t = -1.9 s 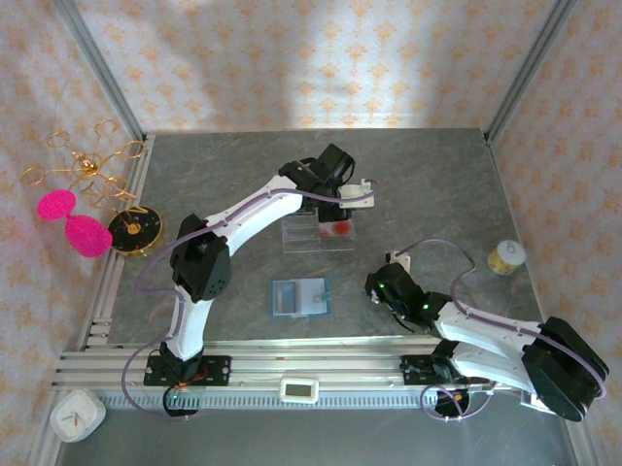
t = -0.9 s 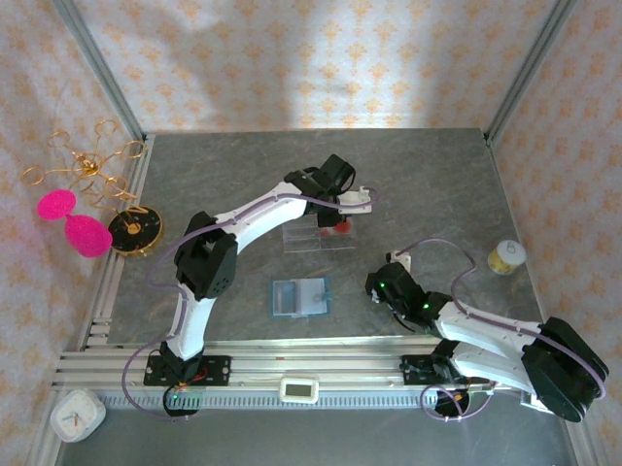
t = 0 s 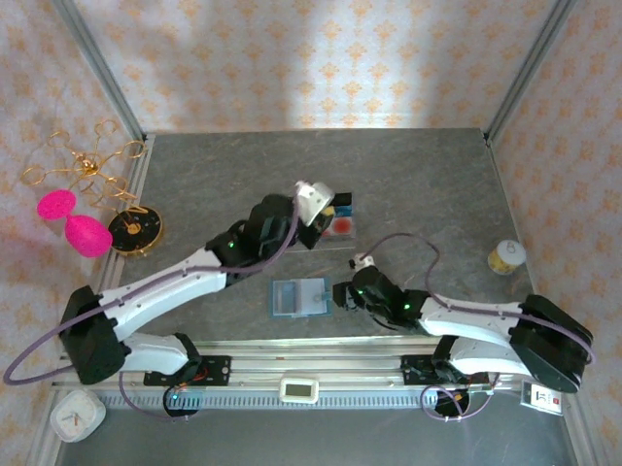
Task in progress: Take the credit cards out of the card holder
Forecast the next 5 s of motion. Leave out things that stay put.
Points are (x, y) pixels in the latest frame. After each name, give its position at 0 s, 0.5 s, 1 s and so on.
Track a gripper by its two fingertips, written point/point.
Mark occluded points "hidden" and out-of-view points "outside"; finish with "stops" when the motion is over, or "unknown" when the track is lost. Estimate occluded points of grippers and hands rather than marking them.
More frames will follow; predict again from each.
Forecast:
blue credit card: (285, 298) (285, 298) hidden (288, 300) (291, 298) (304, 298) stops
robot's left gripper: (322, 201)/(330, 207) (267, 252)/(275, 254) (244, 260)/(252, 258) (257, 277)/(257, 277) (272, 289)/(272, 289) (307, 283)/(307, 283) (298, 275)/(302, 275) (282, 287)/(282, 287) (288, 278)/(291, 277) (291, 287)/(295, 286) (285, 289)/(290, 288)
robot's right gripper: (336, 288)/(348, 285) (291, 301)/(301, 295) (278, 297)/(286, 292) (291, 297)/(291, 297) (291, 294)/(291, 294) (312, 288)/(319, 287) (316, 292)/(321, 291) (314, 296)/(318, 295) (311, 294)/(315, 293) stops

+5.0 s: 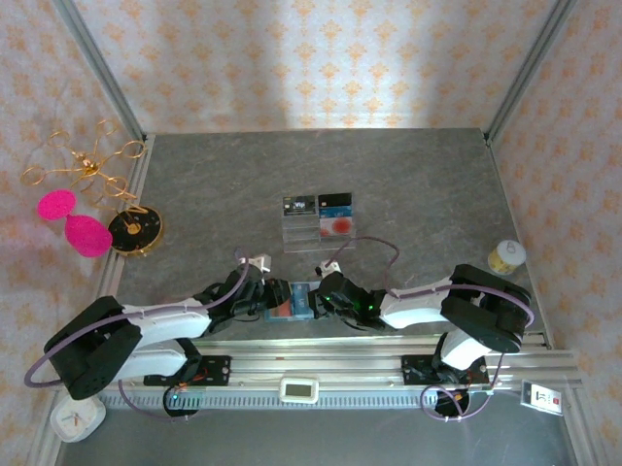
blue credit card: (302, 300) (302, 300) (299, 300) (291, 294) (290, 287) (295, 281) (300, 267) (308, 241) (316, 215) (324, 205) (330, 206)
robot's left gripper: (285, 289)/(290, 288) (292, 293)/(295, 292) (291, 292)/(291, 292) (280, 290)/(280, 290) (281, 278)/(281, 278) (285, 275)/(285, 275) (285, 266)/(288, 271) (276, 257)/(284, 267) (272, 241)/(288, 253) (266, 235)/(290, 245) (267, 233)/(292, 242)
robot's right gripper: (311, 295)/(312, 295) (311, 295)/(312, 295) (312, 295)/(312, 295) (309, 295)/(315, 294) (307, 278)/(318, 273) (302, 285)/(306, 280) (303, 252)/(303, 252) (313, 191)/(313, 191) (316, 198)/(316, 198) (334, 201)/(334, 201) (338, 208)/(338, 208)

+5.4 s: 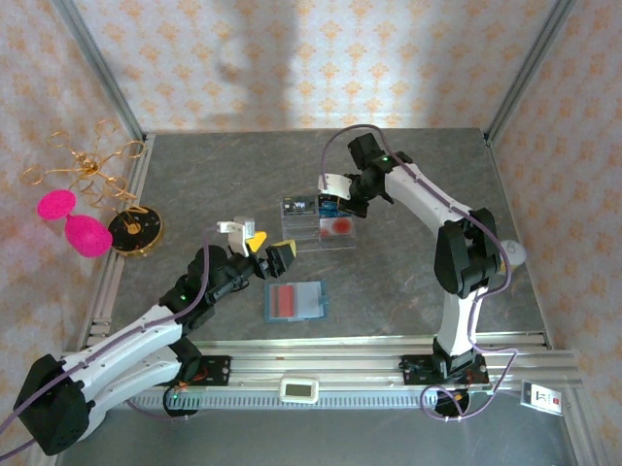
robot's left gripper: (266, 233)/(292, 241) (269, 234)/(295, 242) (271, 235)/(296, 243) (272, 235)/(297, 244) (273, 233)/(296, 240) (254, 240)/(270, 234) (248, 245)/(259, 244) (245, 255)/(258, 252) (245, 260)/(257, 258) (250, 274)/(262, 270) (236, 264)/(253, 259)
robot's right gripper: (340, 207)/(340, 207) (340, 206)/(340, 206) (337, 208)/(337, 207) (338, 208)/(338, 204) (324, 192)/(327, 181) (310, 218)/(319, 211) (288, 301)/(297, 293) (273, 301)/(282, 292) (282, 298)/(282, 298) (283, 292)/(289, 288) (274, 299)/(283, 293)

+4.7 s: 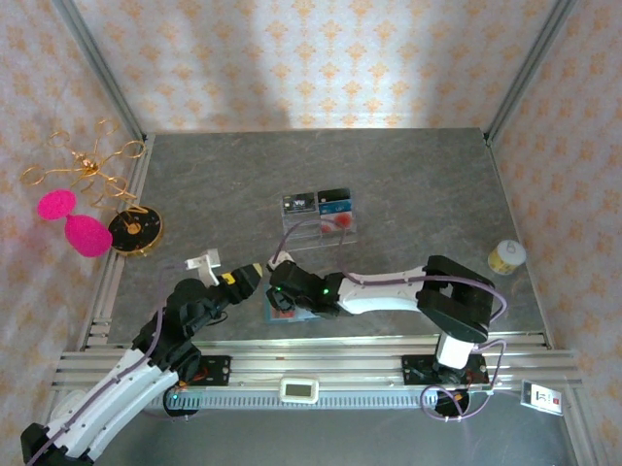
red and white credit card: (283, 301) hidden hidden hidden (285, 299) (288, 298) (295, 299) stops
robot's left gripper: (243, 272)/(259, 266) (236, 263)/(253, 259) (236, 263)/(253, 259) (241, 267)/(254, 263) (253, 287)/(257, 285) (272, 298)/(272, 298) (295, 291)/(295, 291) (297, 284)/(304, 284) (287, 293)/(296, 292) (288, 293)/(294, 292) (287, 296)/(291, 295)
robot's right gripper: (273, 292)/(283, 286) (276, 302)/(286, 294) (278, 300)/(279, 298) (283, 298)/(283, 298) (287, 295)/(287, 295) (287, 296)/(287, 296) (303, 286)/(309, 284) (321, 292)/(324, 291) (318, 298)/(318, 298) stops

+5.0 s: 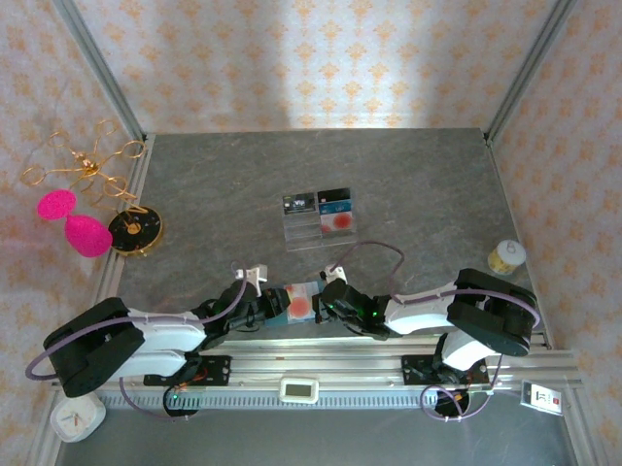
red and white credit card: (299, 301) (299, 302) (294, 302) (293, 302) (292, 301) (289, 302) (285, 303) (283, 303) (280, 305) (284, 286) (315, 240)
robot's left gripper: (287, 296)/(291, 295) (291, 295)/(294, 294) (285, 294)/(285, 294) (283, 297)/(285, 296) (286, 296)/(286, 296) (276, 290)/(276, 290) (274, 295)/(274, 295) (275, 294)/(275, 294) (276, 298)/(278, 297) (281, 282)/(281, 282) (312, 235)/(312, 235)
robot's right gripper: (315, 298)/(315, 298) (314, 299)/(314, 299) (314, 299)/(314, 299) (312, 298)/(312, 298) (309, 298)/(309, 298) (311, 298)/(311, 298) (308, 299)/(315, 296) (298, 306)/(298, 306) (291, 306)/(291, 306) (303, 294)/(303, 294) (358, 267)/(358, 267)

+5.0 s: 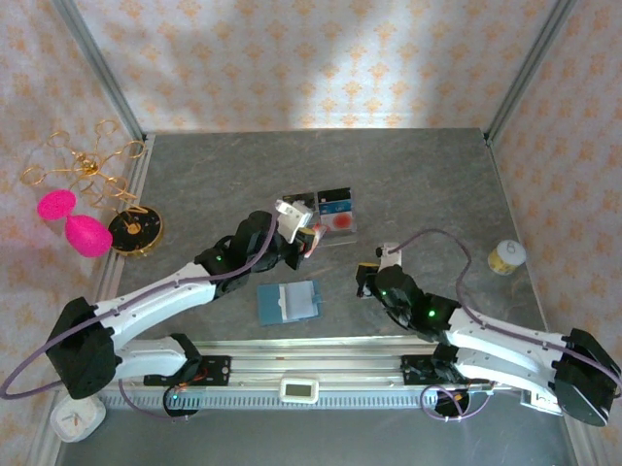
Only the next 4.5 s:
red and white credit card: (315, 240) (317, 252) (316, 250) (313, 252) (309, 219) (301, 202) (309, 205) (332, 210) stops
robot's left gripper: (314, 234)/(314, 234) (313, 247)/(313, 247) (310, 244)/(310, 244) (308, 246)/(308, 246) (279, 233)/(288, 252) (266, 239)/(279, 253) (264, 235)/(286, 243) (257, 228)/(281, 233) stops
robot's right gripper: (361, 265)/(361, 265) (332, 268)/(339, 261) (319, 268)/(323, 259) (311, 252)/(312, 250) (317, 203)/(317, 203) (303, 203)/(303, 203) (327, 210)/(327, 210) (339, 211)/(339, 211) (342, 212)/(342, 212) (338, 216)/(338, 216)

